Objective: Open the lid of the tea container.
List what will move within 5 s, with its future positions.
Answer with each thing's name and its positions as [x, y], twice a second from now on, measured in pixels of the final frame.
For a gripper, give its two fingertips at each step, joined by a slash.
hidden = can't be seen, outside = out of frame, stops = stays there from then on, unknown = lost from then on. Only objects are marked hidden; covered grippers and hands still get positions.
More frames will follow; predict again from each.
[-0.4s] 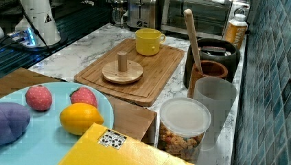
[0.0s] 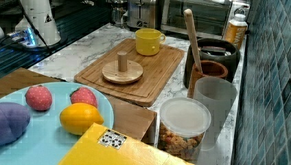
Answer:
black robot gripper: outside outside outside outside outside [109, 48]/[137, 51] [107, 52]/[135, 54] [105, 56]/[133, 58] [103, 63]/[130, 66] [106, 66]/[127, 69] [112, 67]/[125, 68]

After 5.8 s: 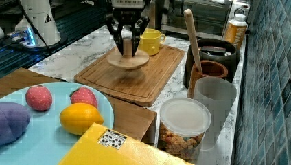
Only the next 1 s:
round wooden lid with handle: [128, 57] [135, 29] [139, 12]
black robot gripper: [122, 55]/[133, 57] [129, 27]/[140, 28] [133, 10]/[144, 10]

